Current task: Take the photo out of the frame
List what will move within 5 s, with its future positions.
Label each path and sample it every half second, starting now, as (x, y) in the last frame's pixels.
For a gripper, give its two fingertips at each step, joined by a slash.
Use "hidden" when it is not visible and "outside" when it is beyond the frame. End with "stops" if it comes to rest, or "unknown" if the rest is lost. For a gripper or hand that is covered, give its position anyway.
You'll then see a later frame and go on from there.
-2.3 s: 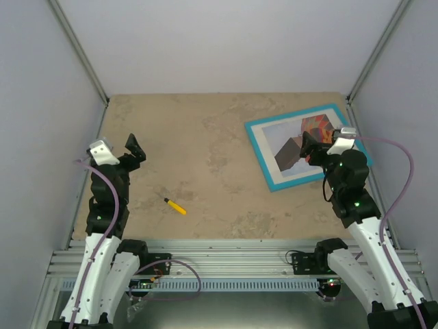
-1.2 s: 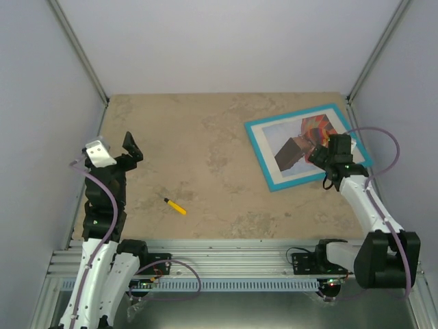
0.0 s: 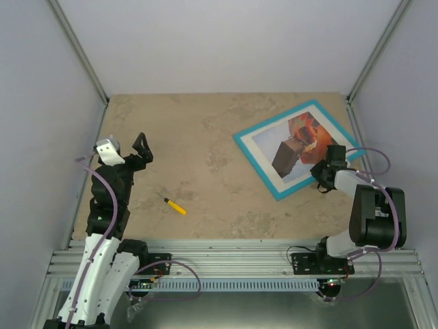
teal picture frame with photo: (298, 145) (271, 149) (252, 150) (233, 150) (233, 150) (233, 150) (232, 150) (231, 150) (231, 149) (231, 148) (232, 145)
robot's left gripper: (118, 142)/(143, 134) (147, 148)/(168, 140) (169, 162)/(188, 154) (181, 178)/(197, 170) (187, 178)/(200, 174) (191, 178)/(200, 176) (193, 178)/(198, 177) (189, 176)/(194, 176) (187, 172)/(192, 171) (186, 170)/(191, 170) (184, 160)/(190, 159)
robot's right gripper: (317, 172)/(322, 177) (302, 168)/(306, 171) (280, 157)/(285, 158) (269, 146)/(273, 147) (263, 142)/(272, 142) (243, 169)/(254, 166) (231, 183)/(245, 171) (218, 209)/(229, 187) (224, 200)/(230, 181) (222, 188)/(224, 178) (223, 178)/(224, 174)

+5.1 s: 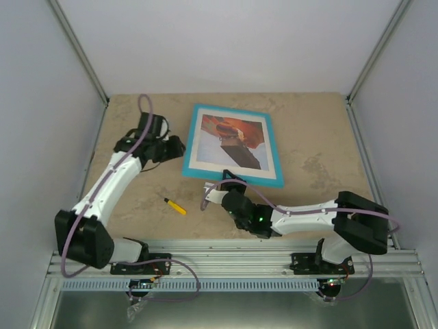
teal picture frame with photo: (233, 145) (235, 132) (237, 115) (242, 115) (240, 124) (231, 133) (227, 139) (226, 144) (225, 150) stops
robot's left gripper: (176, 151)/(185, 149) (146, 138)/(165, 125) (148, 141)/(165, 127) (167, 153)/(180, 137) (181, 164)/(189, 146) (188, 167)/(194, 151) (192, 164)/(194, 155) (192, 164)/(193, 160) (192, 168)/(193, 164) stops
robot's right gripper: (224, 175)/(225, 170) (229, 158)/(233, 153) (245, 134)/(251, 131) (264, 133)/(269, 134) (263, 146)/(266, 149) (258, 152)/(260, 155) (258, 156)/(260, 160) (257, 159)/(259, 163) (254, 167)/(265, 179) (267, 160)/(285, 170) (265, 148)/(285, 153)

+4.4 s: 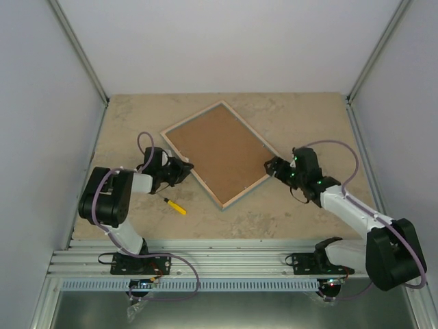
teal picture frame with photo: (222, 153) (224, 153) (225, 153) (230, 155) (235, 158) stops
yellow-handled screwdriver: (173, 204) (173, 204) (173, 204) (173, 204) (173, 204) (173, 204) (173, 204) (173, 204) (174, 204) (182, 187) (202, 162)
robot's left gripper: (191, 169)/(193, 166) (190, 169)/(193, 166) (190, 170)/(193, 167) (192, 165)/(199, 159) (193, 160)/(206, 154) (175, 161)/(193, 154) (160, 191)/(178, 180) (159, 205)/(171, 196) (168, 201)/(171, 199) (174, 188)/(177, 185) (198, 154)/(200, 152)
robot's right gripper: (266, 164)/(283, 174) (267, 148)/(286, 153) (261, 154)/(279, 156) (264, 167)/(282, 170) (266, 181)/(284, 186) (273, 177)/(293, 180) (273, 173)/(294, 174) (269, 172)/(289, 172) (264, 175)/(284, 173) (260, 176)/(279, 172) (244, 173)/(260, 163)

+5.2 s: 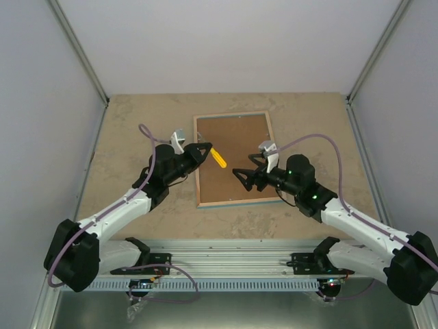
yellow-handled screwdriver: (214, 152) (218, 145) (219, 145) (220, 147) (221, 150) (222, 164) (220, 179) (216, 183) (215, 182) (214, 180) (218, 173)
robot's left gripper: (209, 146)/(211, 145) (215, 139)/(216, 137) (217, 140)/(218, 139) (217, 141)/(218, 140) (202, 148)/(208, 143) (178, 165)/(189, 157) (184, 164)/(197, 157) (191, 163)/(201, 159) (195, 163)/(199, 161) stops
robot's right gripper: (234, 170)/(249, 156) (216, 161)/(230, 147) (217, 153)/(228, 144) (219, 149)/(223, 146) (225, 152)/(228, 149) (226, 171)/(229, 167) (223, 186)/(226, 183) (221, 188)/(223, 185) (218, 187)/(220, 183) (216, 183)/(219, 180) (217, 181)/(220, 178)

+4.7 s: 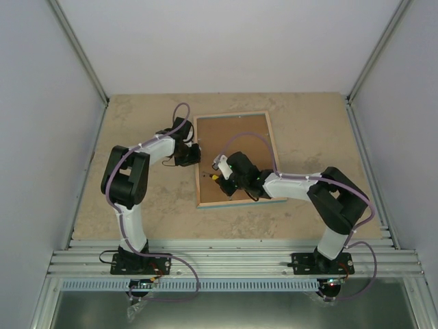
teal picture frame with photo: (236, 158) (237, 163) (239, 172) (240, 179) stops
yellow-handled screwdriver: (215, 178) (220, 169) (225, 163) (222, 162) (217, 163) (215, 163) (214, 162) (221, 153) (216, 158) stops
robot's left gripper: (196, 162)/(199, 161) (196, 162)/(199, 161) (198, 175)/(201, 175) (196, 182)/(204, 181) (194, 170)/(203, 168) (198, 169)/(201, 168) stops
robot's right gripper: (217, 181)/(219, 178) (219, 181)/(222, 178) (228, 166)/(231, 163) (225, 167)/(228, 165) (218, 165)/(221, 162) (217, 167)/(220, 165) (216, 165)/(219, 162) (223, 157)/(226, 155) (218, 161)/(221, 159) (216, 164)/(219, 162) (220, 164)/(223, 162)

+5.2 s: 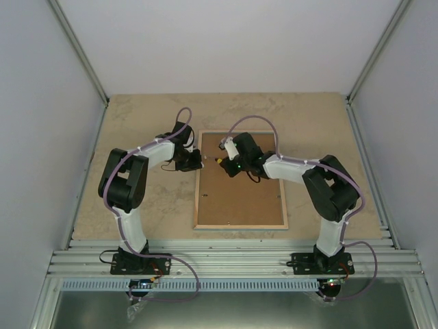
teal picture frame with photo: (239, 178) (238, 179) (226, 174) (224, 173) (224, 173) (227, 170) (233, 164) (239, 157) (246, 162) (249, 171) (250, 172)
yellow-handled screwdriver: (220, 161) (218, 159) (232, 156) (236, 155) (238, 156) (239, 159) (240, 160) (240, 161) (234, 163) (220, 164) (214, 169)
robot's left gripper: (197, 168)/(201, 167) (196, 169)/(199, 168) (182, 178)/(185, 176) (181, 184)/(188, 177) (173, 144)/(190, 141) (181, 134)/(197, 134) (188, 135)/(198, 136) (189, 144)/(193, 144) (193, 159)/(196, 158) (194, 171)/(197, 170) (194, 172)/(198, 172)
robot's right gripper: (221, 164)/(224, 162) (220, 163)/(223, 160) (236, 159)/(239, 158) (238, 158)/(241, 157) (239, 159)/(243, 157) (241, 162)/(244, 160) (242, 165)/(245, 163) (242, 165)/(246, 163) (237, 165)/(240, 163) (222, 168)/(225, 166) (215, 173)/(218, 170)

